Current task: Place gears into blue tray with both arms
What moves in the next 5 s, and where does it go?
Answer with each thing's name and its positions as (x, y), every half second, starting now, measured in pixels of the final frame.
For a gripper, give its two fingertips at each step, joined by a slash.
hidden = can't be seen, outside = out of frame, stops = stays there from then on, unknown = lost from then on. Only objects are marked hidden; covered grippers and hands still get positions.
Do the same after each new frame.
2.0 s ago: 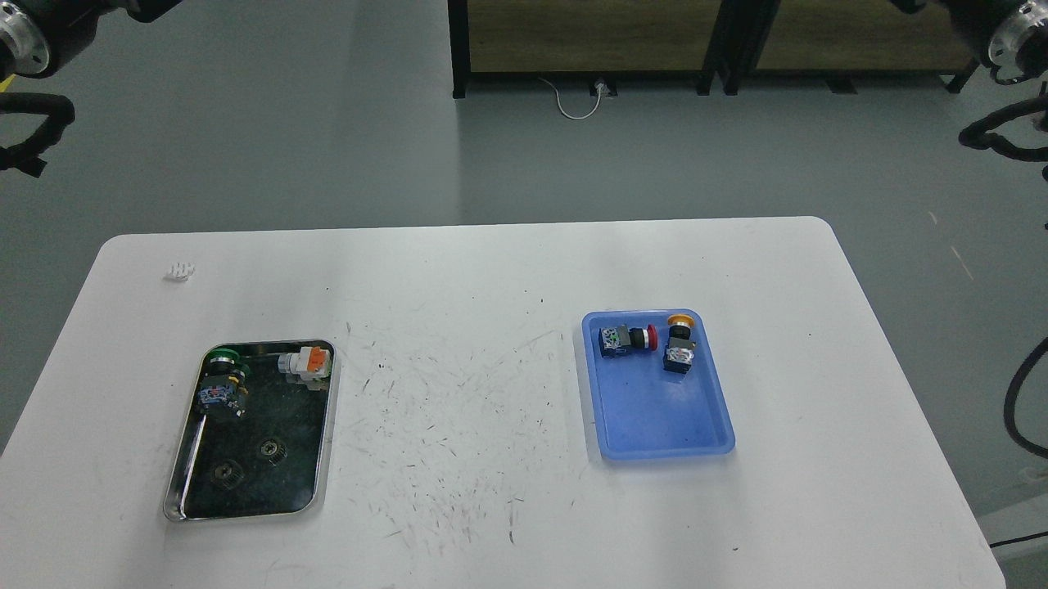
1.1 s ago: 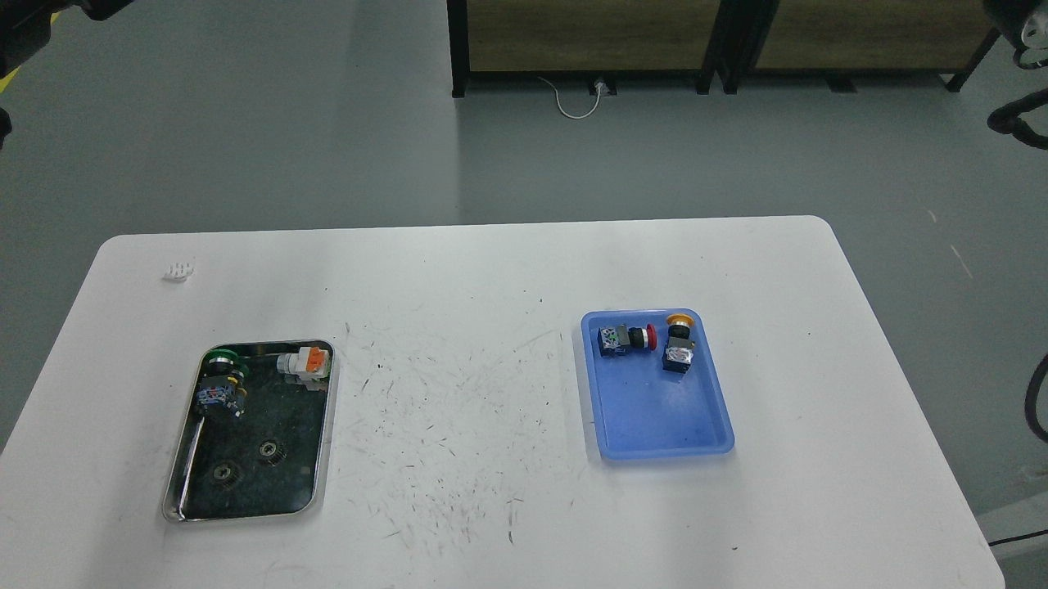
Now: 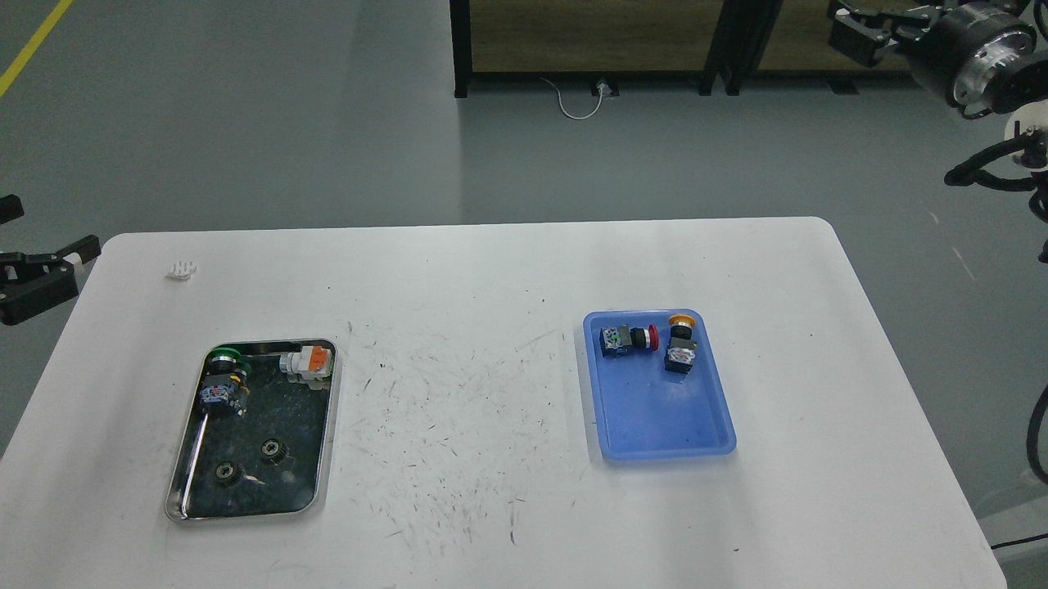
small black gear: (226, 474) (226, 474) (226, 474) (226, 474) (226, 474) (226, 474) (226, 474) (226, 474) (228, 463) (229, 433) (271, 382)
robot's left gripper: (65, 196)/(76, 265) (174, 341)/(160, 397) (255, 402)/(234, 450) (242, 442)/(221, 488) (236, 457)/(218, 495) (241, 460)/(224, 496) (242, 461)/(227, 491) (238, 464)/(226, 488) (236, 470)/(228, 485) (240, 443)/(232, 457) (274, 375)/(265, 388)
robot's right gripper: outside/(882, 22) outside/(845, 62) outside/(833, 48) outside/(835, 47) outside/(836, 48) outside/(841, 46) outside/(843, 45) outside/(844, 44) outside/(848, 43) outside/(848, 48) outside/(847, 62)

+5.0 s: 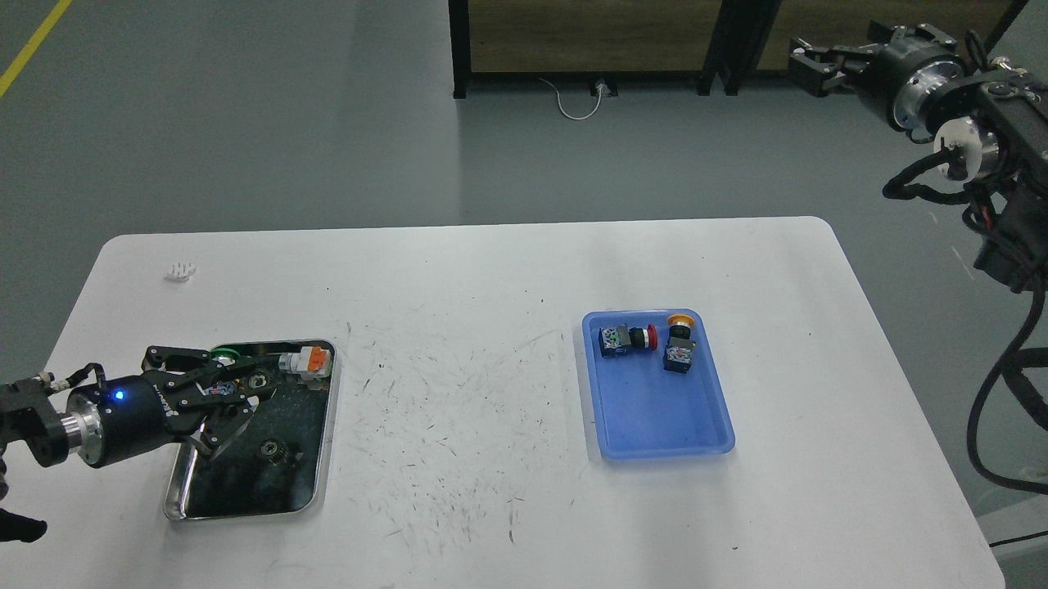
small black gear: (257, 381) (399, 386) (541, 440) (548, 441) (534, 439) (526, 438) stops
robot's left gripper: (264, 380)/(255, 393) (429, 387)/(419, 398) (551, 438)/(538, 445) (554, 440)/(541, 447) (543, 428)/(503, 448) (571, 339)/(534, 380) (320, 190)/(303, 247) (68, 107)/(67, 179) outside outside outside
robot's right gripper: outside/(847, 60) outside/(881, 69) (900, 1)/(883, 77) (895, 9)/(880, 84) (894, 10)/(879, 85) (847, 45)/(838, 115) (688, 150)/(695, 209) (551, 291)/(582, 336) (501, 362)/(542, 399) (485, 386)/(527, 417) (489, 391)/(526, 416)

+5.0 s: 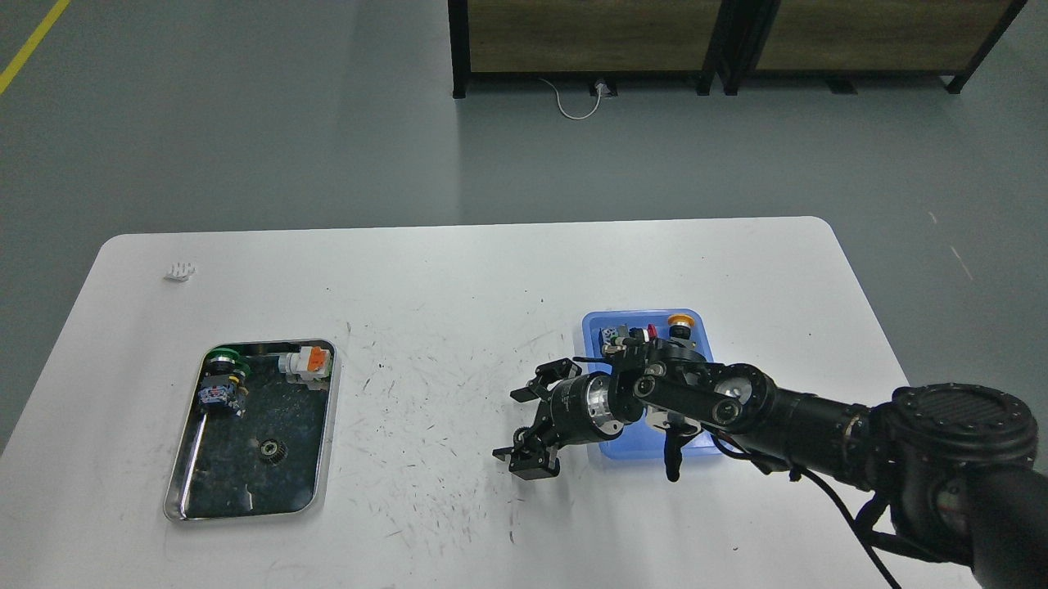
small black gear: (526, 438) (526, 438) (526, 438) (541, 404) (629, 392) (675, 424) (681, 434) stops
robot's left gripper: outside outside outside outside outside outside (1, 111)/(2, 186) (179, 245)/(161, 301) (288, 360)/(267, 410) (278, 394)/(256, 444) (284, 415)/(264, 464)
robot's right gripper: (488, 390)/(526, 415) (495, 403)/(525, 422) (507, 409)/(526, 421) (524, 388)/(531, 393) (633, 355)/(639, 362) (666, 384)/(696, 417) (655, 237)/(674, 290) (767, 19)/(759, 93) outside/(782, 48) outside/(781, 52) outside/(776, 53)

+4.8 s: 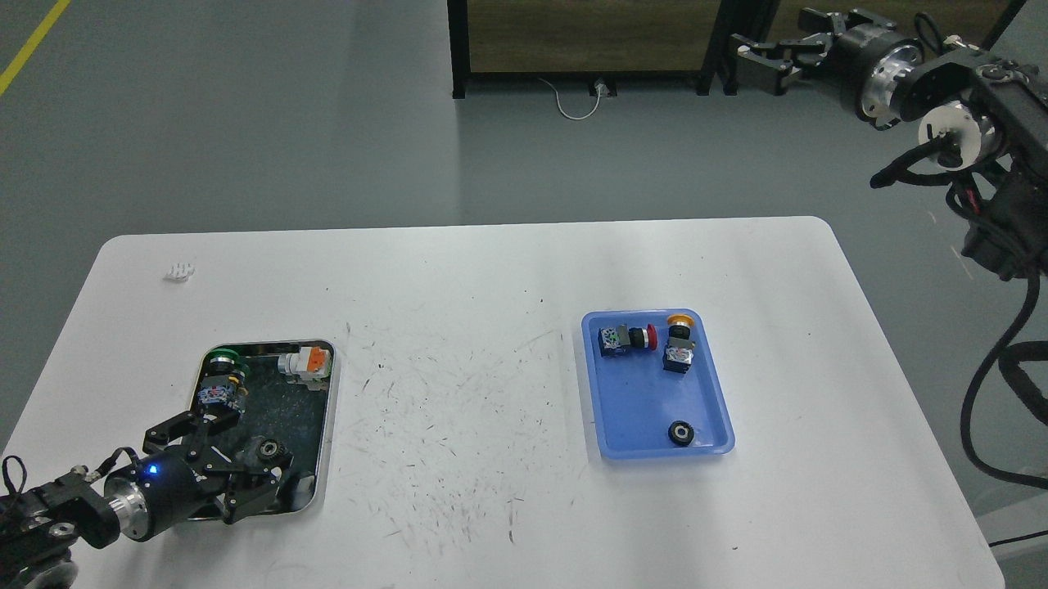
small black gear: (272, 450) (272, 450) (272, 450) (272, 450) (271, 410) (312, 376) (472, 415) (530, 430) (521, 430) (514, 422) (514, 422)
robot's left gripper: (277, 417)/(257, 467) (297, 417)/(281, 458) (285, 426)/(268, 465) (285, 436)/(275, 459) (265, 442)/(259, 454) (310, 358)/(302, 370) (501, 419)/(489, 427) (565, 419)/(552, 425) (530, 436)/(514, 443) (533, 395)/(489, 422) (458, 183)/(436, 241)
robot's right gripper: outside/(779, 53) outside/(776, 53) outside/(774, 51) outside/(773, 52) outside/(773, 51) outside/(773, 56) outside/(835, 68) outside/(853, 72) outside/(846, 76) (851, 6)/(840, 81) (741, 98)/(744, 165)

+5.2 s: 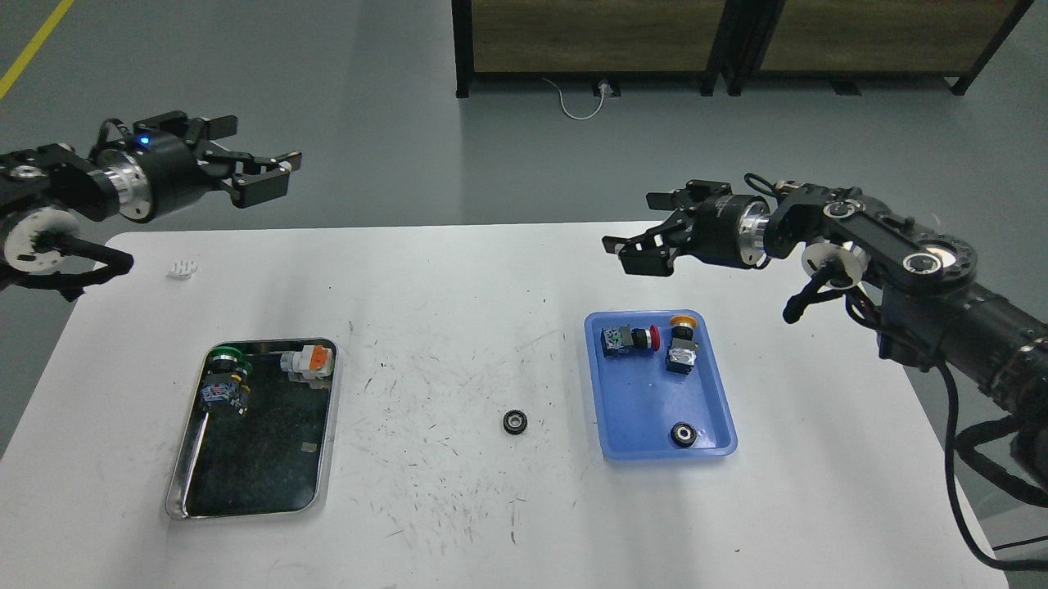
small black gear: (514, 422) (514, 422) (514, 422) (514, 422) (514, 422) (515, 421) (537, 386) (597, 358) (628, 385) (642, 396) (642, 396)
robot's left gripper: (323, 133)/(311, 197) outside outside outside outside outside outside outside outside outside outside
robot's right gripper: (656, 151)/(670, 211) (504, 322)/(542, 364) (479, 367)/(523, 402) (472, 382)/(513, 411) (488, 388)/(522, 411) (500, 399)/(510, 406) (510, 353)/(517, 359) (619, 321)/(626, 328) (651, 361)/(664, 376) (625, 332)/(654, 369) (672, 132)/(678, 194)

